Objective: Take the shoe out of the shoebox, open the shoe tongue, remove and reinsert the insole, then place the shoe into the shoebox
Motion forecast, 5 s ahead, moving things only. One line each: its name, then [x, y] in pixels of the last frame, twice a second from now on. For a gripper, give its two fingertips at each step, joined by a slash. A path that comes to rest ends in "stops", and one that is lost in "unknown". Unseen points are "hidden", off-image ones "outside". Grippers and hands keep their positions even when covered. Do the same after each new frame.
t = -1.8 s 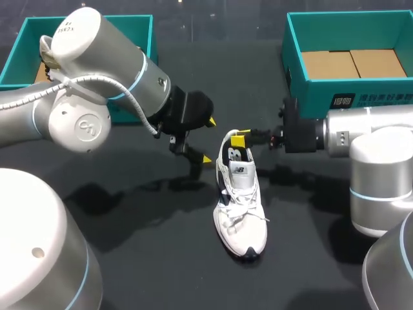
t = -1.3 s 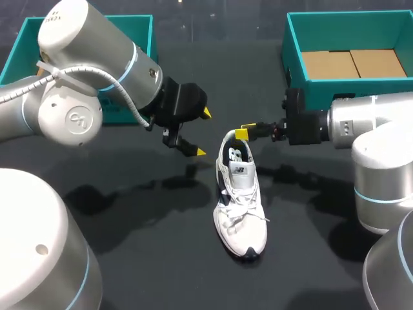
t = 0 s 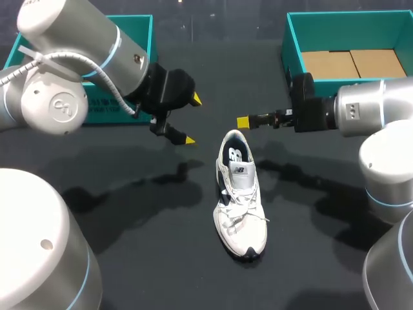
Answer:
robot's left gripper: [197, 108]/[192, 141] [197, 108]/[192, 141] [197, 108]/[192, 141] [197, 108]/[192, 141] [195, 106]/[188, 139] [165, 101]/[154, 133] [144, 101]/[129, 133] stops
robot's right gripper: [238, 123]/[253, 121] [240, 123]/[249, 122] [242, 124]/[248, 123] [256, 123]/[264, 120] [276, 117]/[286, 112] [277, 124]/[287, 119] [263, 129]/[264, 129] [258, 130]/[258, 130] [243, 143]/[243, 143] [236, 143]/[236, 143] [237, 148]/[238, 148]

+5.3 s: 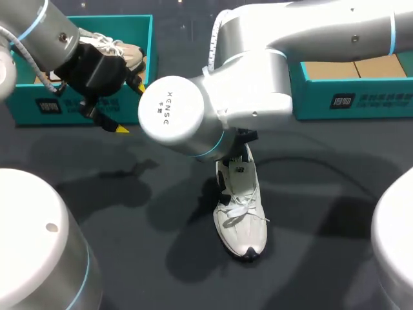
robot's right gripper: [236, 154]/[237, 154] [240, 157]/[241, 157] [248, 160]/[248, 160] [237, 166]/[237, 166] [236, 156]/[237, 156] [237, 172]/[237, 172] [245, 160]/[245, 160] [240, 172]/[240, 172] [246, 158]/[246, 158] [242, 155]/[242, 155] [236, 156]/[236, 156]

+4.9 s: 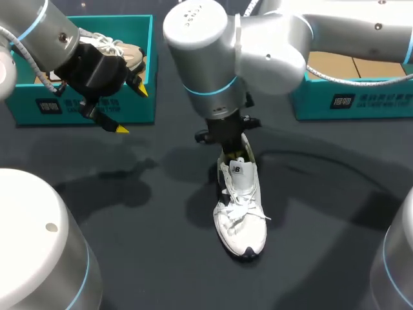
robot's right gripper: [234, 156]/[234, 156] [238, 158]/[239, 158] [237, 156]/[238, 156] [233, 158]/[242, 158] [236, 160]/[244, 159] [235, 166]/[244, 165] [229, 169]/[239, 168] [227, 168]/[241, 167] [230, 170]/[246, 169] [229, 173]/[247, 171] [228, 173]/[247, 171]

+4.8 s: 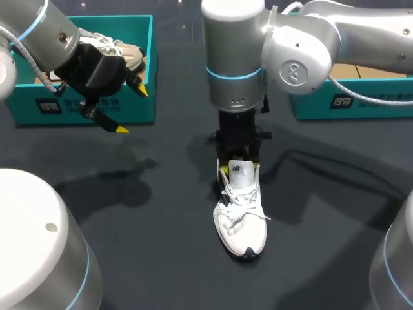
robot's right gripper: [228, 173]/[247, 171] [226, 174]/[250, 172] [225, 174]/[253, 172] [227, 176]/[254, 174] [232, 179]/[258, 179] [235, 181]/[260, 181] [234, 187]/[258, 187] [240, 198]/[254, 199] [243, 192]/[249, 192] [239, 187]/[244, 187] [233, 182]/[238, 182]

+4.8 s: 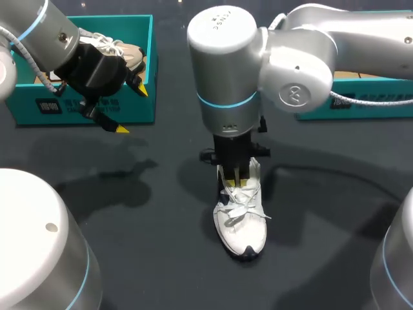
robot's right gripper: [234, 184]/[239, 184] [242, 178]/[249, 178] [240, 183]/[246, 183] [237, 178]/[244, 178] [242, 182]/[251, 182] [235, 183]/[243, 183] [237, 170]/[245, 169] [230, 162]/[240, 160] [228, 146]/[240, 138] [230, 158]/[246, 129] [232, 151]/[237, 118]

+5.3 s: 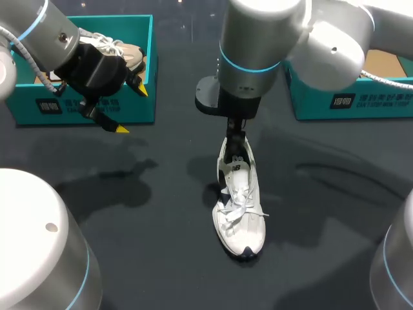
white sneaker: [239, 196] [239, 196] [239, 196] [239, 196] [239, 196] [239, 196] [236, 194] [236, 183] [244, 167] [256, 144] [281, 96]
robot's right gripper: [231, 151]/[233, 118] [231, 153]/[228, 121] [227, 153]/[224, 124] [232, 153]/[229, 125] [232, 155]/[230, 129] [235, 154]/[233, 133] [233, 149]/[233, 144] [236, 136]/[236, 133] [247, 109]/[247, 106] [257, 90]/[256, 87] [281, 47]/[280, 44]

